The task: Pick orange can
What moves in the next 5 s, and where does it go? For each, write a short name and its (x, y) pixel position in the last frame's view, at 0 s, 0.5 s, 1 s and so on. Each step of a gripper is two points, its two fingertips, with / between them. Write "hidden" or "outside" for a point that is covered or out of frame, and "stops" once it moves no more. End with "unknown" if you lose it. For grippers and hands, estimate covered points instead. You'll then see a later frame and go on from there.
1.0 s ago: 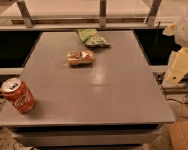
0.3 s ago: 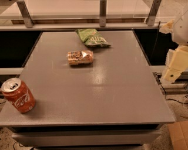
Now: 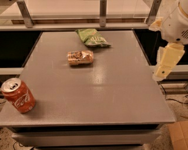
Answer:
orange can: (80, 58) (80, 58) (80, 58) (80, 58) (80, 58) (80, 58) (80, 58) (80, 58) (80, 58) (80, 56) (79, 52)
robot gripper: (157, 79)/(150, 29) (139, 77)/(128, 29) (121, 74)/(108, 32) (111, 72)/(100, 33) (100, 70)/(91, 35) (95, 70)/(85, 36) (90, 71)/(80, 38) (87, 72)/(79, 42) (85, 69)/(79, 49) (84, 64)/(80, 50) (84, 60)/(80, 46)

